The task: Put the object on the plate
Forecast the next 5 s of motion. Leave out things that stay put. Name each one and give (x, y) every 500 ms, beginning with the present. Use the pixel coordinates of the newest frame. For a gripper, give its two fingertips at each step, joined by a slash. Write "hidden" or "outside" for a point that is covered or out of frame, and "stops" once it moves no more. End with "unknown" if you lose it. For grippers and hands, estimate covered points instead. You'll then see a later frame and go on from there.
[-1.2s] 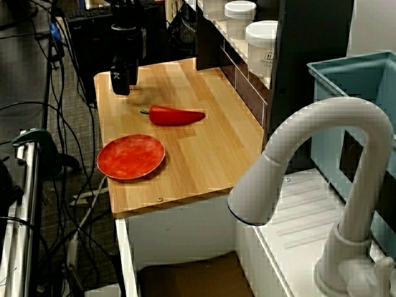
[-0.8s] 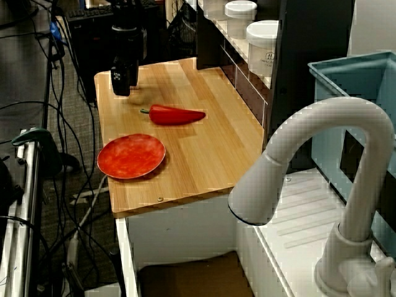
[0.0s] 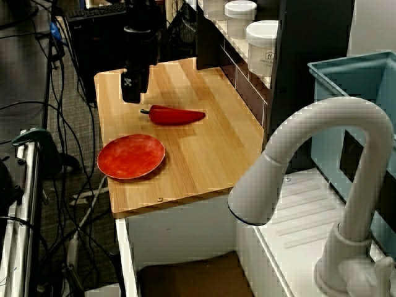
red chili pepper: (173, 116) (173, 116) (173, 116) (172, 115) (168, 113) (154, 114) (136, 118) (119, 122) (116, 129) (118, 136) (119, 143)
black robot gripper: (132, 102)/(140, 92) (138, 102)/(147, 89) (148, 112)/(156, 98) (157, 122)/(163, 108) (156, 123)/(162, 110) (140, 124)/(147, 111) (120, 129)/(128, 117) (99, 135)/(110, 122) (96, 137)/(108, 124) (97, 138)/(111, 125) (98, 139)/(113, 125)

